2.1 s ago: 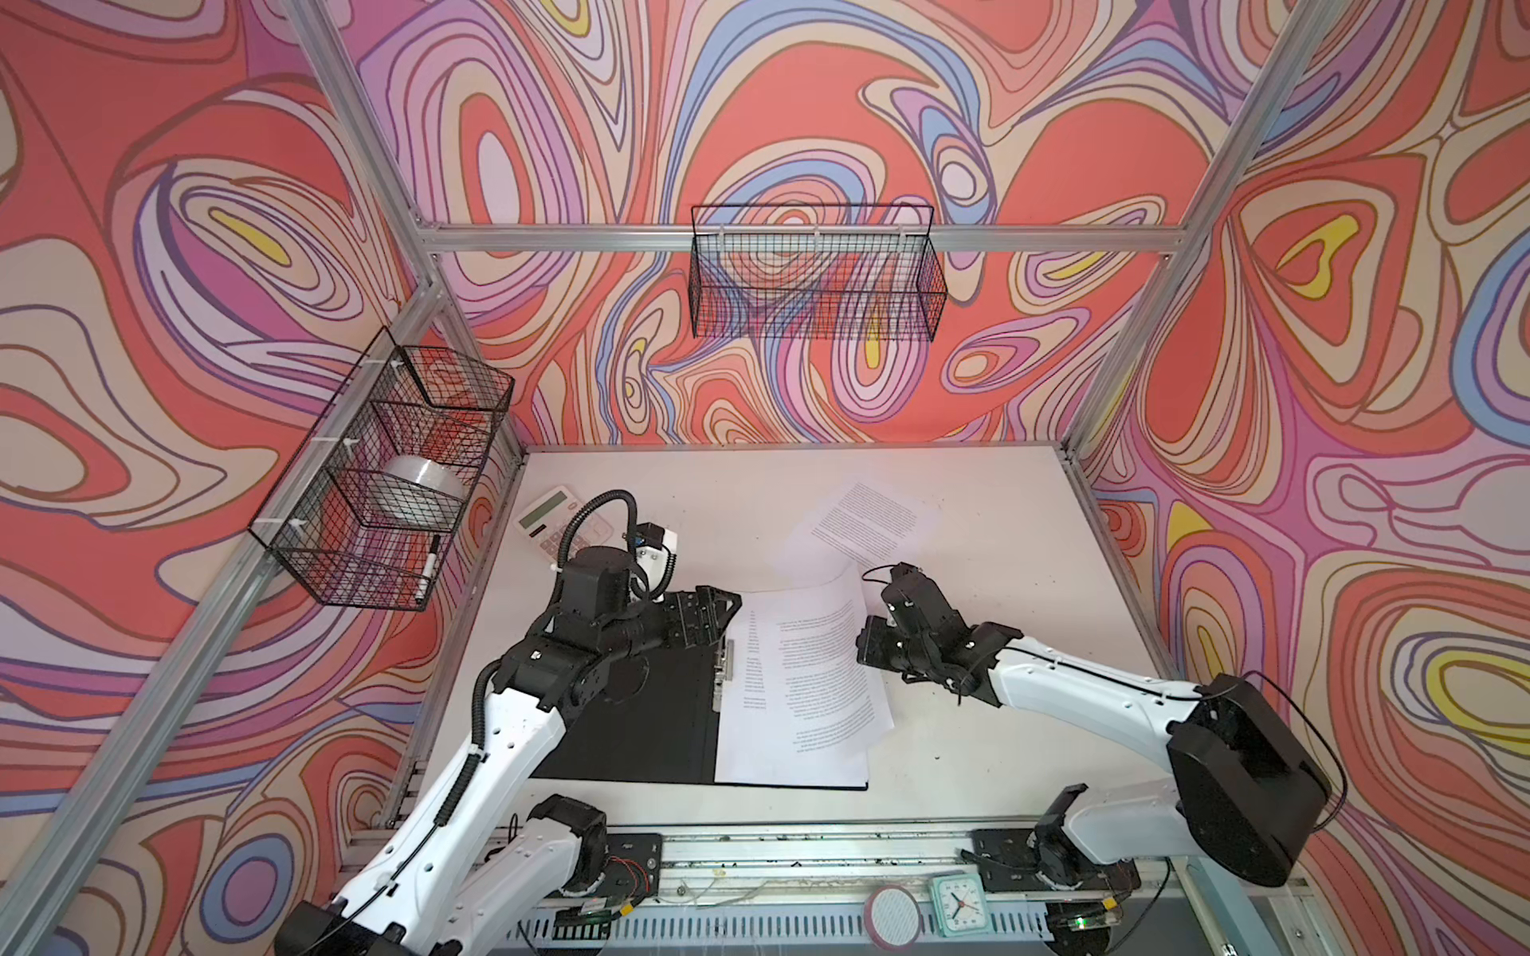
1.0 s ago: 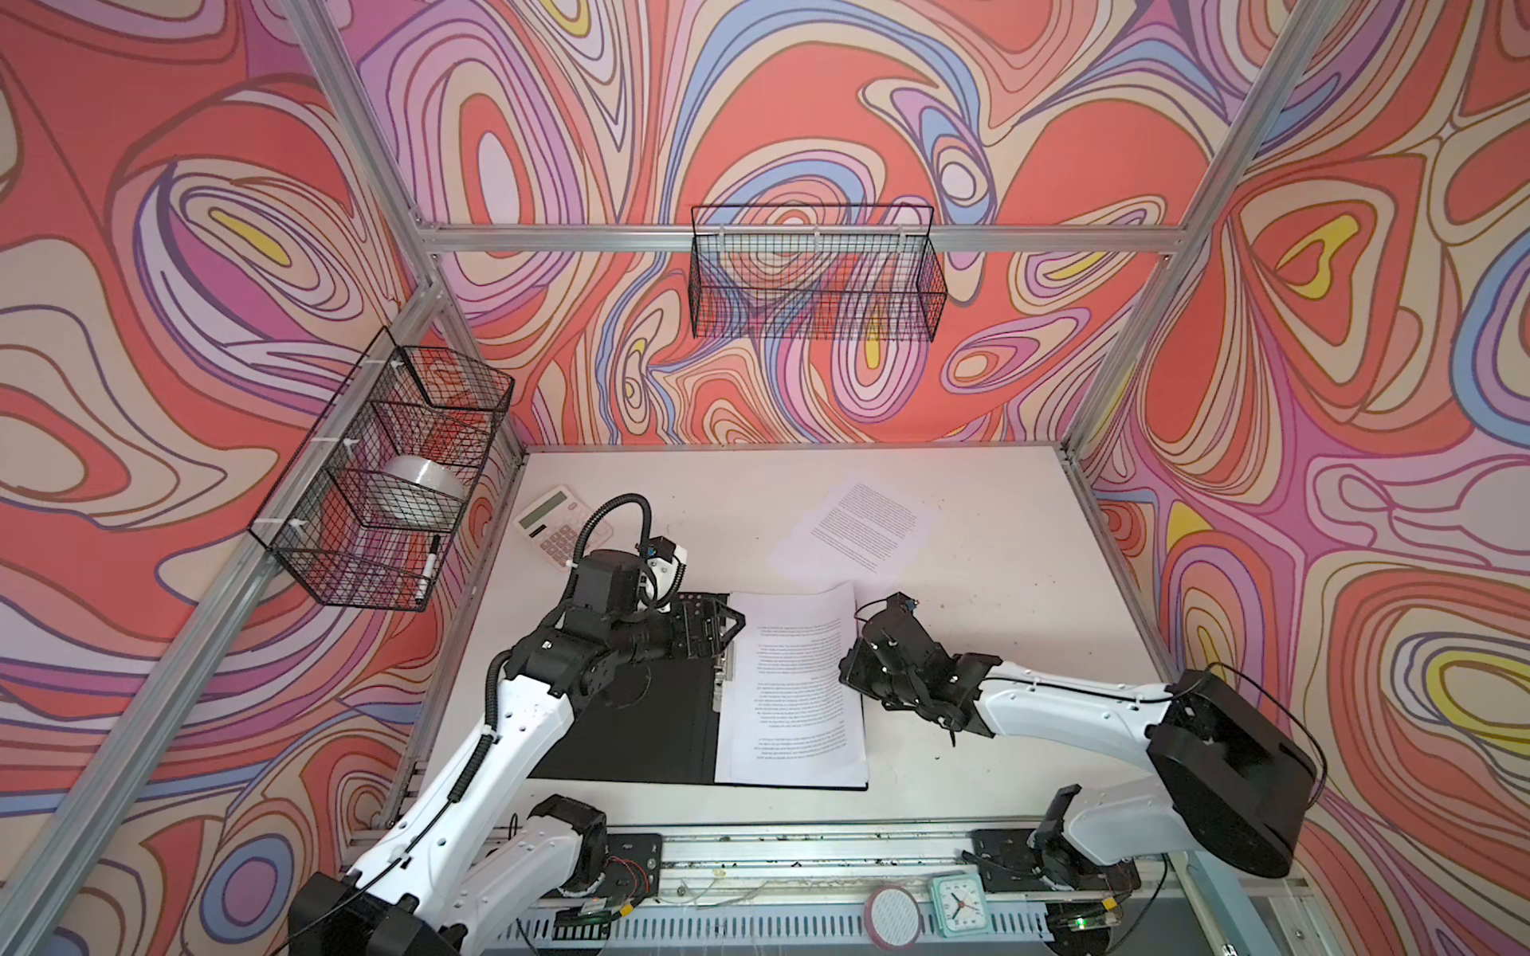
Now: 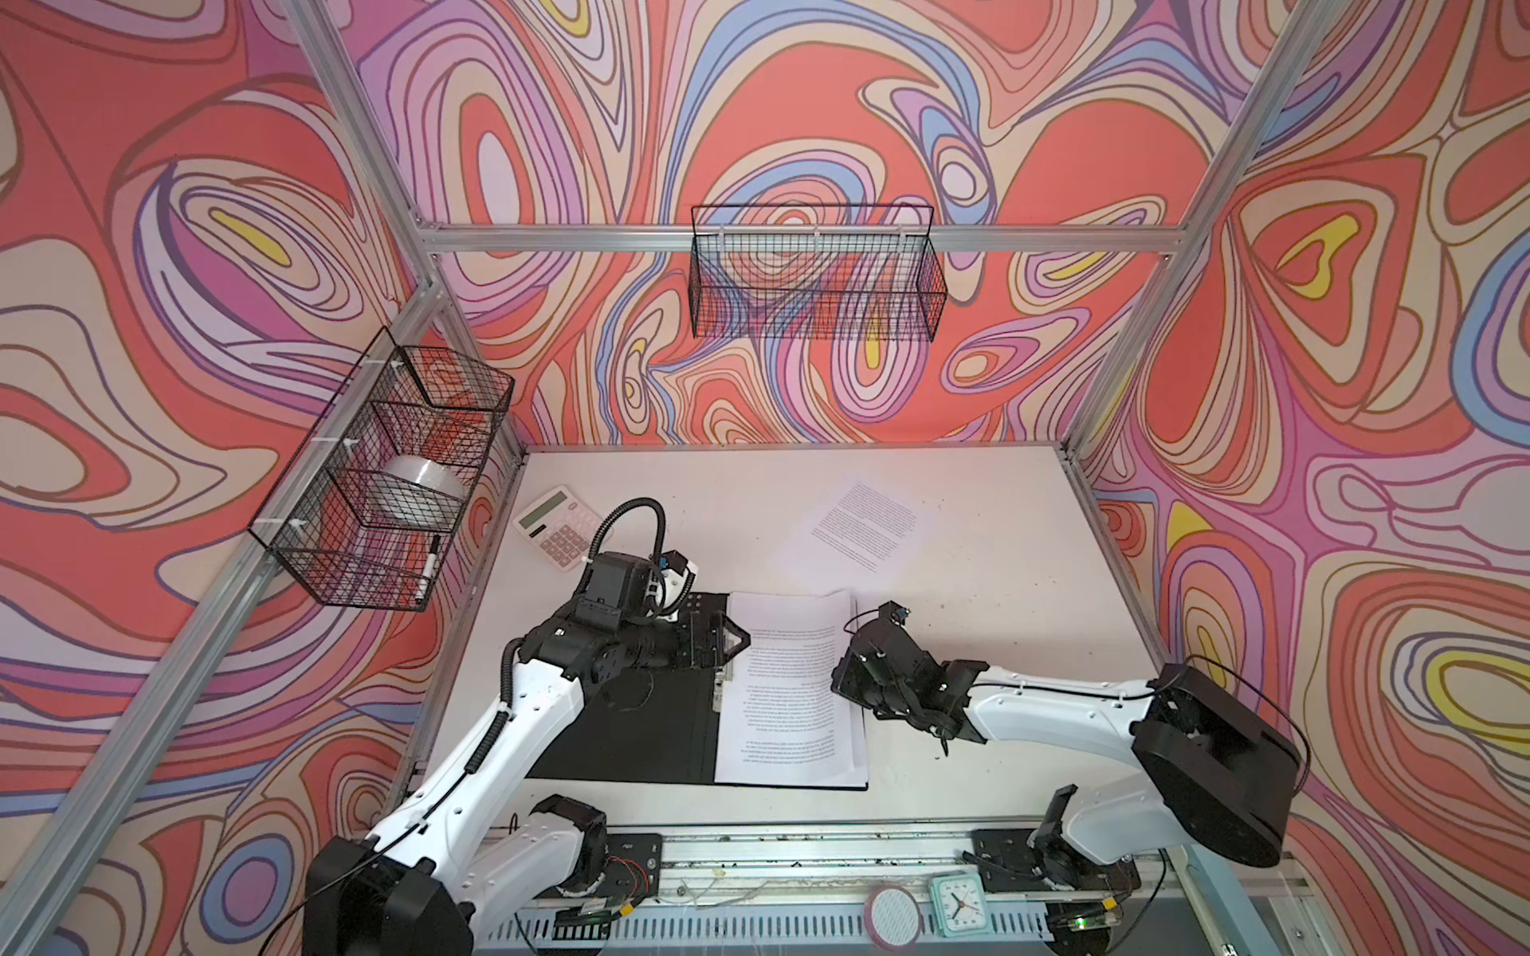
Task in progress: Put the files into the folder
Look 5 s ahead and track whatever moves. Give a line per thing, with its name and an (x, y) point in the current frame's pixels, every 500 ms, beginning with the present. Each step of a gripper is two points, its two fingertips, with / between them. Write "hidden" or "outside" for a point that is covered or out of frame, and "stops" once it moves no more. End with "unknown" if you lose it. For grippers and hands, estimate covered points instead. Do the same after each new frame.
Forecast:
paper sheet partly filled with text: (858, 533) (858, 533) (858, 533) (858, 533) (858, 533) (858, 533) (858, 533) (858, 533) (882, 569) stops
robot's left gripper: (698, 646)/(747, 640) (699, 647)/(747, 641) (699, 647)/(747, 641) (699, 647)/(747, 641) (699, 649)/(747, 642) (698, 651)/(747, 644) (696, 651)/(745, 644) (695, 650)/(745, 644) (709, 642)/(759, 634) (802, 599)/(853, 599) (849, 566)/(897, 559)
robot's right gripper: (834, 672)/(834, 672) (835, 674)/(835, 674) (835, 671)/(835, 671) (829, 671)/(829, 671) (815, 664)/(841, 673) (834, 648)/(876, 661) (833, 548)/(873, 557) (801, 551)/(843, 559) (825, 570)/(865, 580) (904, 545)/(940, 569) (920, 509)/(958, 530)

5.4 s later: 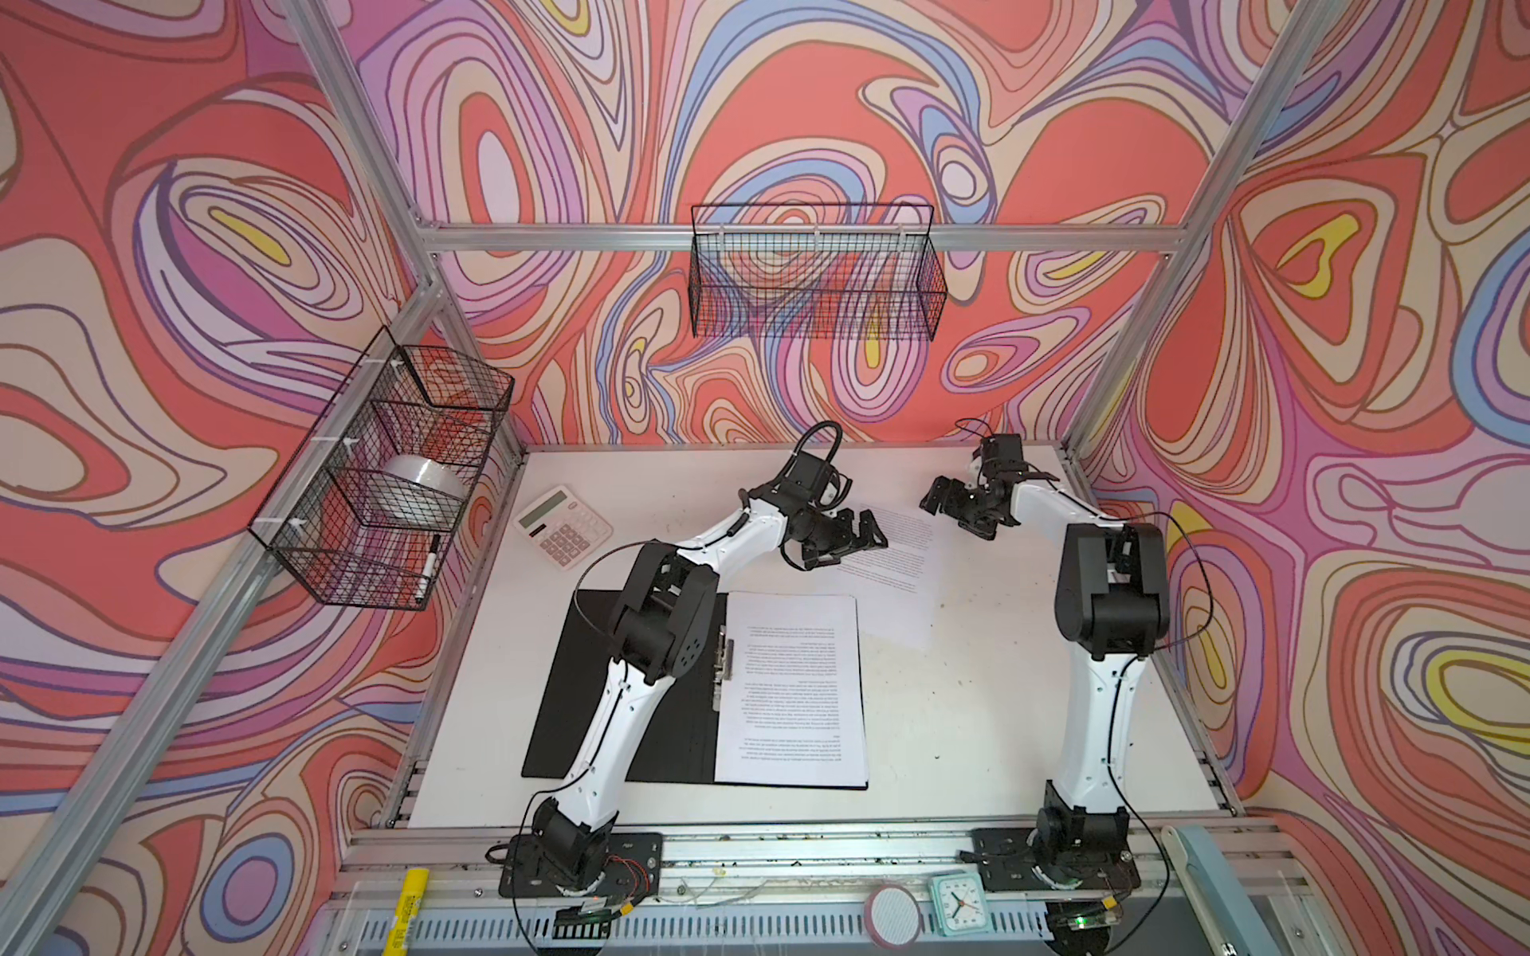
paper sheet partly filled with text: (892, 574) (893, 573) (894, 571) (897, 576) (898, 586) (900, 589) (900, 588) (902, 585) (920, 568) (944, 546) (897, 547)
robot's left gripper: (845, 560)/(888, 545) (845, 568)/(888, 550) (846, 569)/(888, 549) (846, 568)/(887, 548) (845, 567)/(885, 547) (845, 567)/(883, 545) (845, 567)/(883, 545) (845, 567)/(883, 544) (845, 565)/(883, 541) (843, 471)/(884, 454) (735, 567)/(789, 558)
robot's right gripper: (922, 504)/(961, 523) (916, 504)/(953, 523) (907, 508)/(940, 531) (903, 522)/(930, 553) (912, 524)/(933, 560) (923, 547)/(936, 581) (912, 565)/(922, 596) (920, 589)/(924, 605) (924, 594)/(924, 594) (966, 540)/(966, 540) (961, 505)/(961, 505)

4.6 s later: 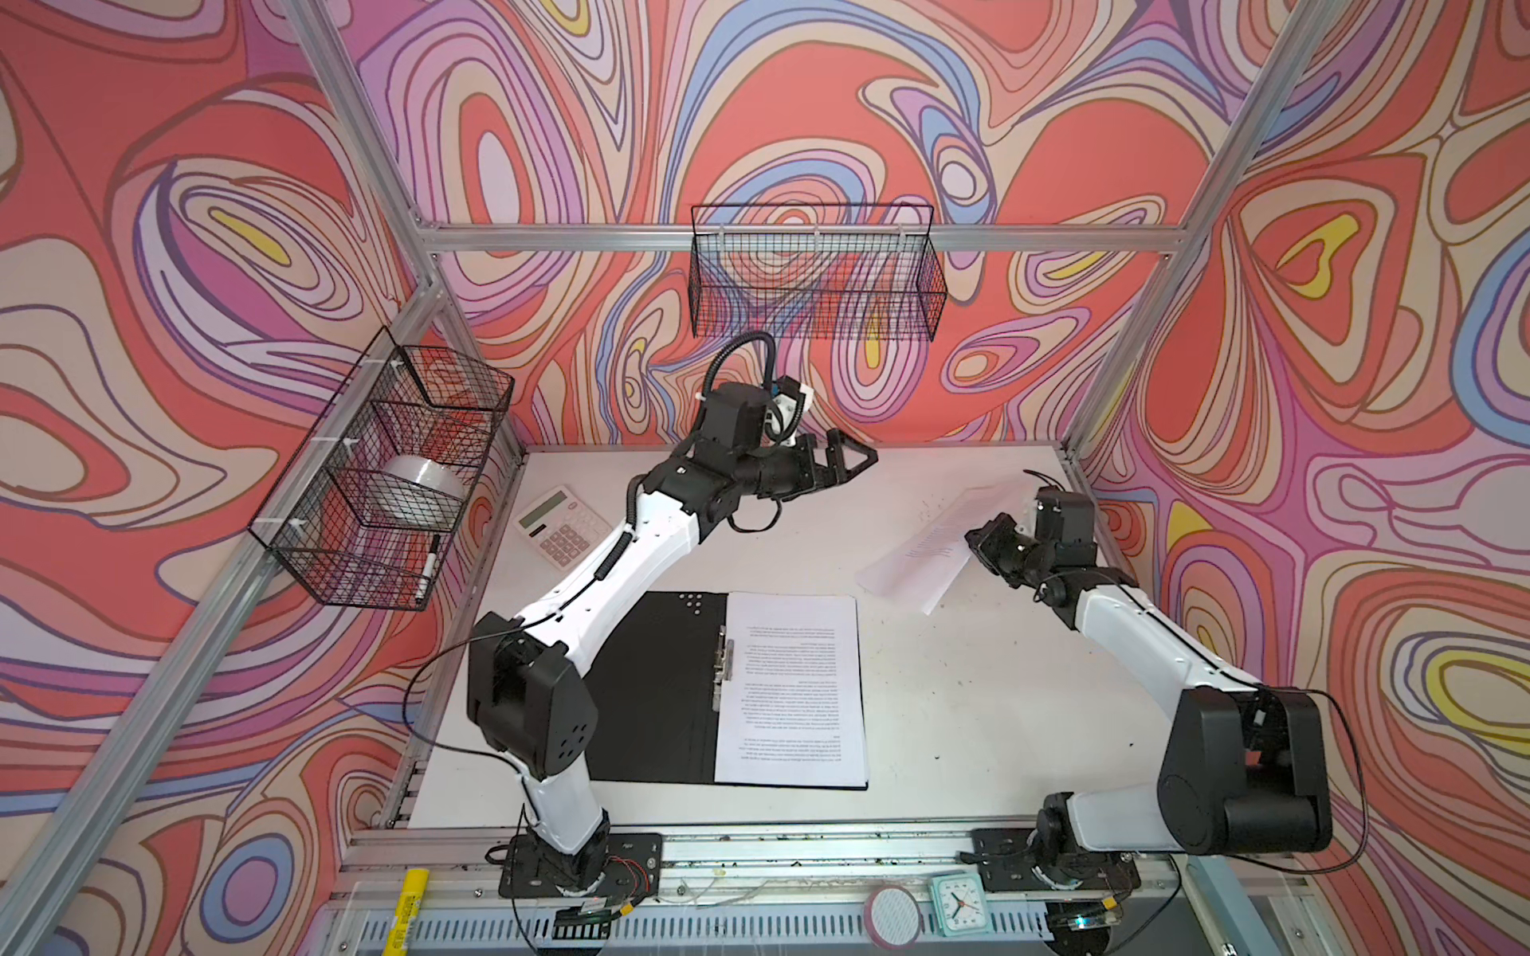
paper sheet partly filled with text: (947, 543) (889, 548) (831, 552) (806, 595) (802, 663) (798, 680) stops
robot's left gripper: (833, 473)/(876, 458) (718, 573)/(773, 563) (672, 599)/(729, 586) (672, 609)/(728, 596) (676, 642)/(730, 628) (678, 652)/(731, 638) (679, 651)/(732, 637) (682, 655)/(734, 640) (687, 663)/(738, 644) (688, 674)/(738, 652) (704, 687)/(754, 667)
robot's right gripper: (968, 535)/(968, 535) (946, 502)/(946, 502) (820, 532)/(820, 532) (833, 613)/(833, 613) (853, 665)/(853, 665) (841, 673)/(841, 673) (837, 679)/(837, 679) (836, 679)/(836, 679) (830, 676)/(845, 683) (829, 655)/(874, 668) (824, 652)/(869, 666)

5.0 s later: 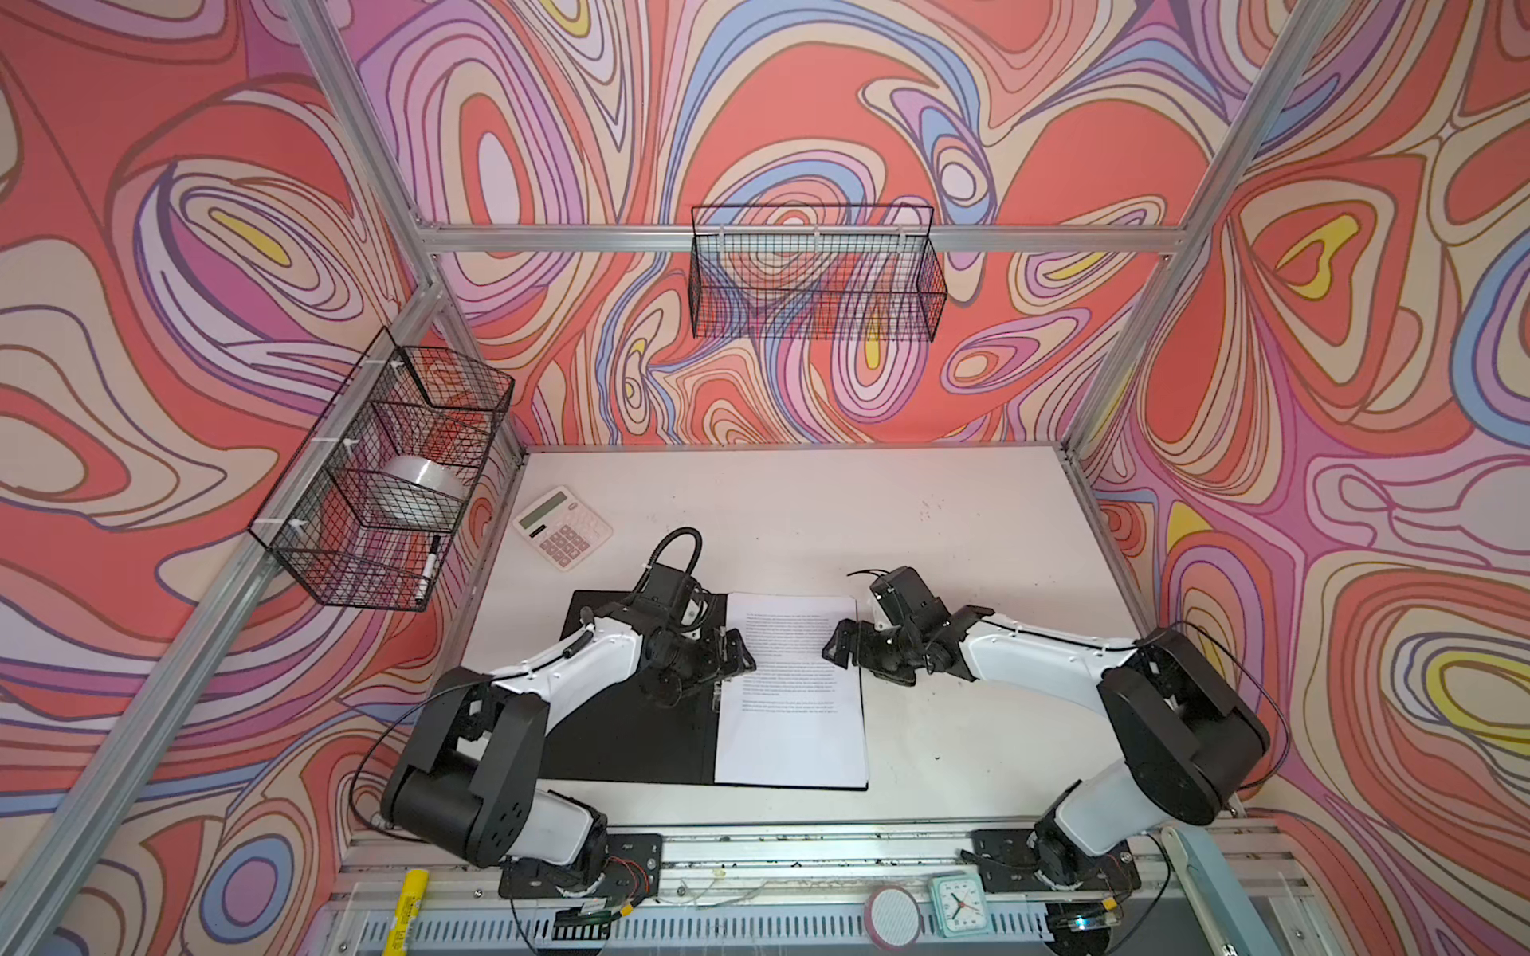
black clip folder: (700, 686) (728, 682) (781, 670) stops
paper sheet partly filled with text: (791, 688) (819, 681) (872, 661) stops
robot's left gripper: (702, 687)/(752, 667) (734, 676)/(783, 657) (790, 659)/(837, 643) (775, 646)/(820, 625) (778, 611)/(816, 587) (786, 607)/(823, 584) (797, 601)/(830, 574) stops
robot's right gripper: (825, 652)/(869, 666) (840, 623)/(879, 643) (896, 582)/(930, 609) (882, 571)/(899, 578) (821, 609)/(821, 609) (816, 616)/(816, 616) (815, 618)/(815, 618) (813, 618)/(813, 618) (809, 616)/(810, 616) (806, 600)/(821, 604) (813, 562)/(838, 565)

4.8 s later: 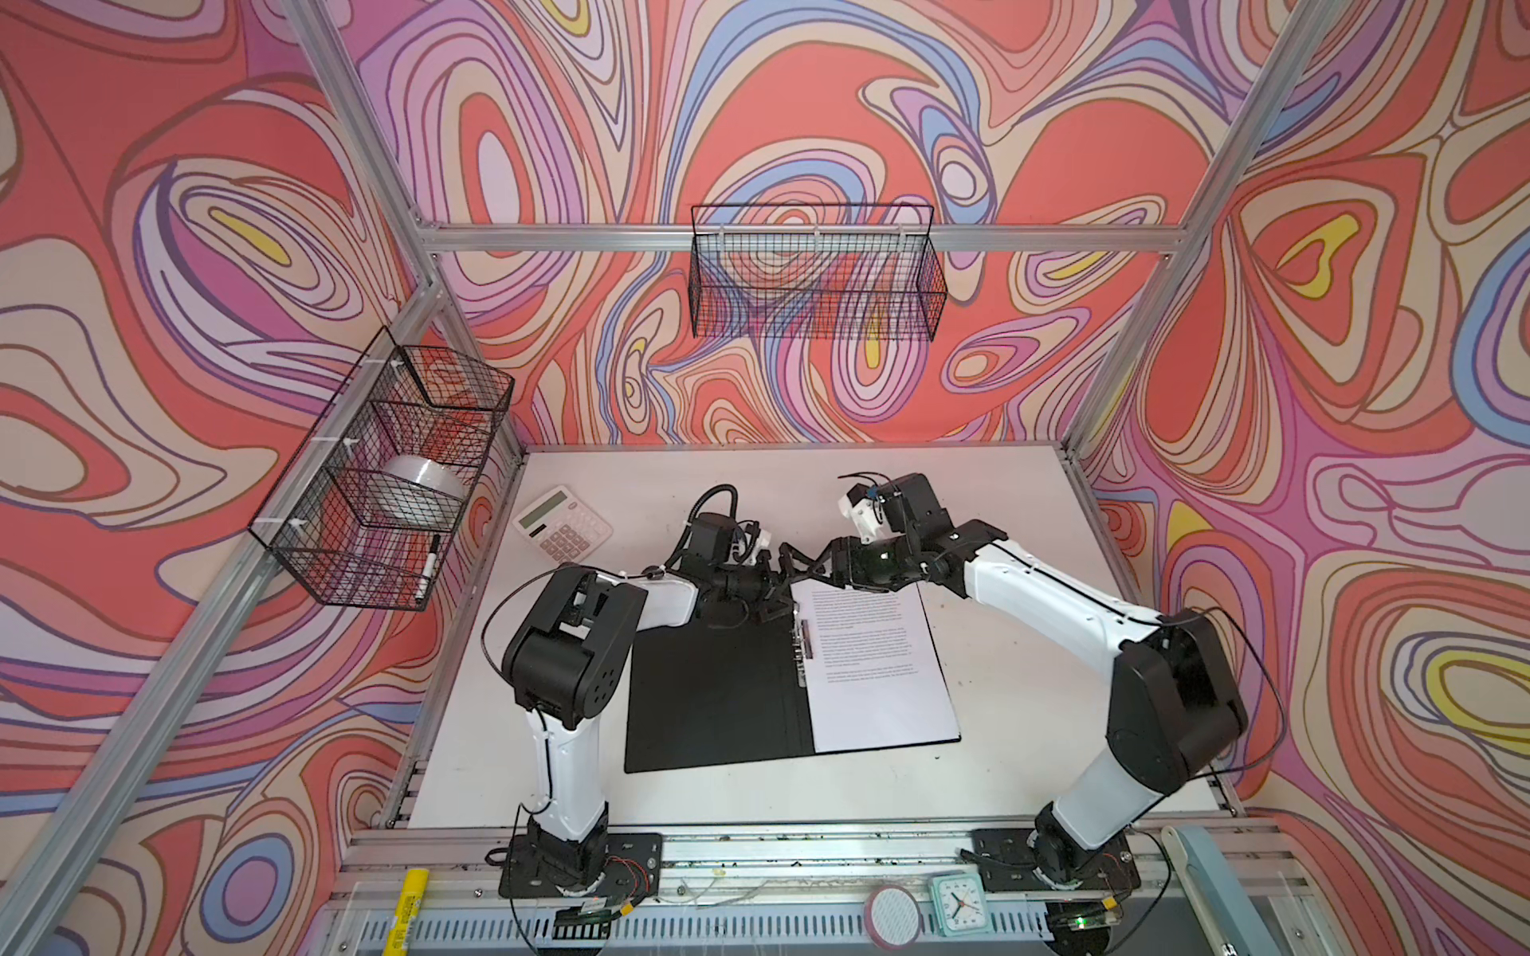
robot's left gripper: (799, 606)/(824, 573) (801, 605)/(825, 572) (807, 635)/(835, 604) (805, 628)/(838, 600) (703, 629)/(757, 613) (680, 688)/(737, 673) (681, 689)/(737, 674) (683, 689)/(739, 674) (684, 690)/(739, 675) stops
robot's right gripper: (809, 573)/(834, 577) (820, 563)/(850, 566) (852, 554)/(882, 562) (853, 579)/(892, 595) (820, 615)/(837, 630) (801, 639)/(809, 650) (803, 645)/(809, 653) (802, 649)/(806, 653) (801, 650)/(804, 654) (802, 655)/(802, 655) (804, 631)/(804, 631)

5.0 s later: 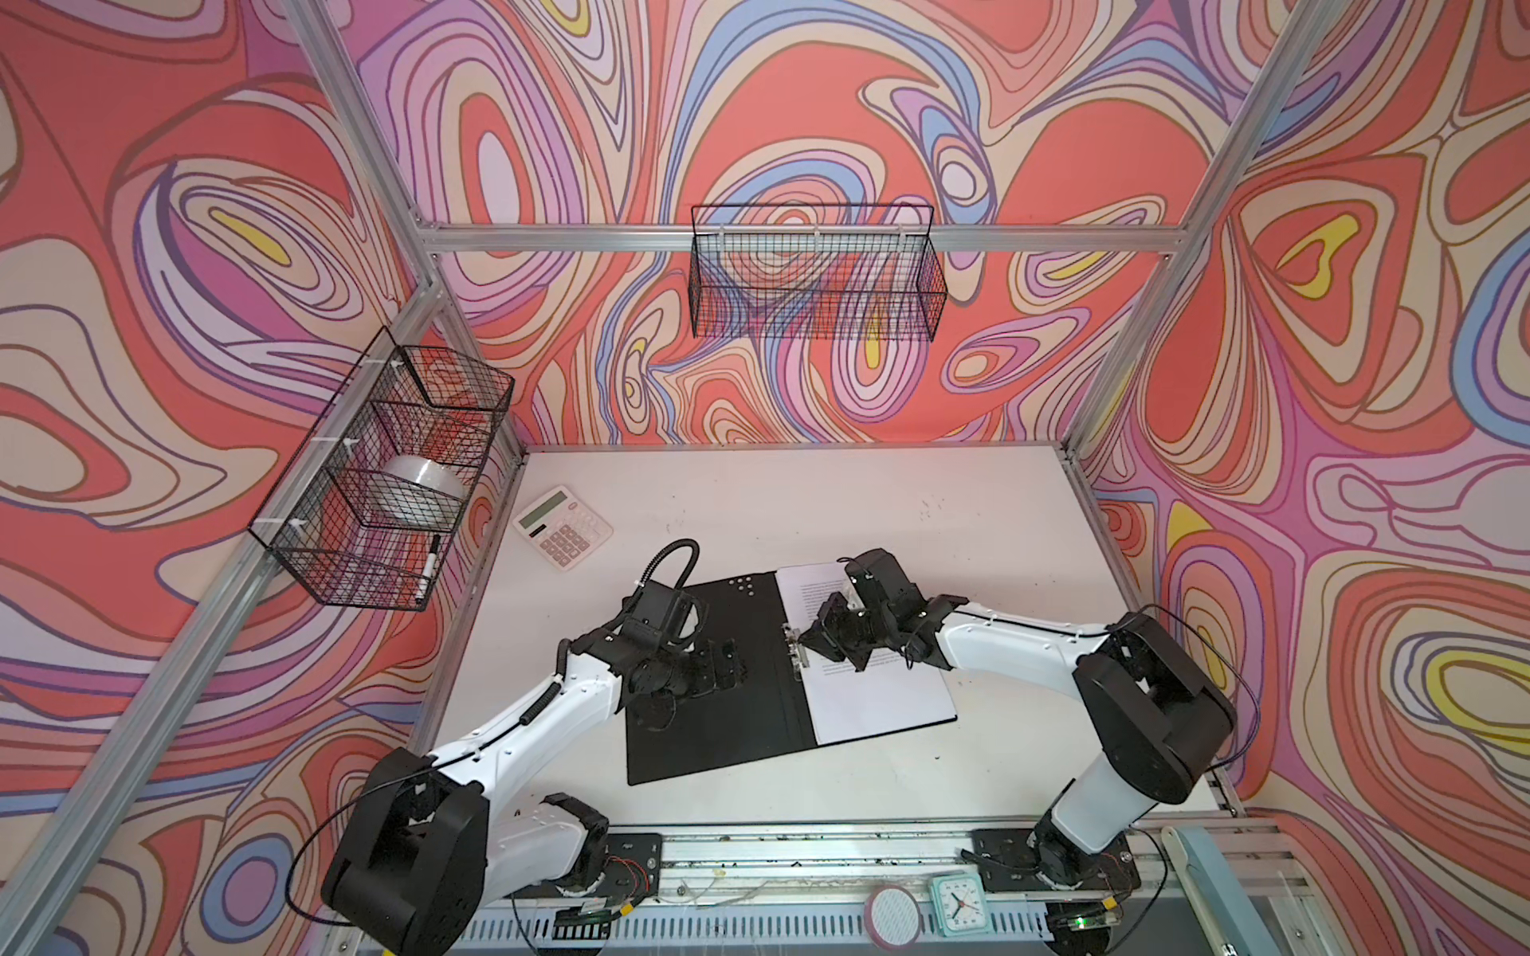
black clip folder: (777, 664) (797, 655) (805, 650) stops
paper sheet partly filled with text: (865, 650) (873, 620) (878, 609) stops
robot's left gripper: (694, 691)/(747, 673) (710, 679)/(761, 658) (715, 679)/(765, 656) (719, 673)/(768, 649) (721, 670)/(770, 647) (722, 669)/(770, 646) (723, 668)/(771, 645) (722, 668)/(771, 645) (732, 625)/(780, 605) (664, 700)/(713, 671) (663, 706)/(711, 674)
robot's right gripper: (801, 638)/(801, 638) (820, 609)/(820, 609) (823, 624)/(823, 624) (835, 635)/(835, 635) (841, 638)/(841, 638) (841, 640)/(841, 640) (838, 640)/(838, 640) (834, 641)/(842, 645) (865, 602)/(909, 614) (940, 582)/(984, 604) (925, 580)/(963, 602)

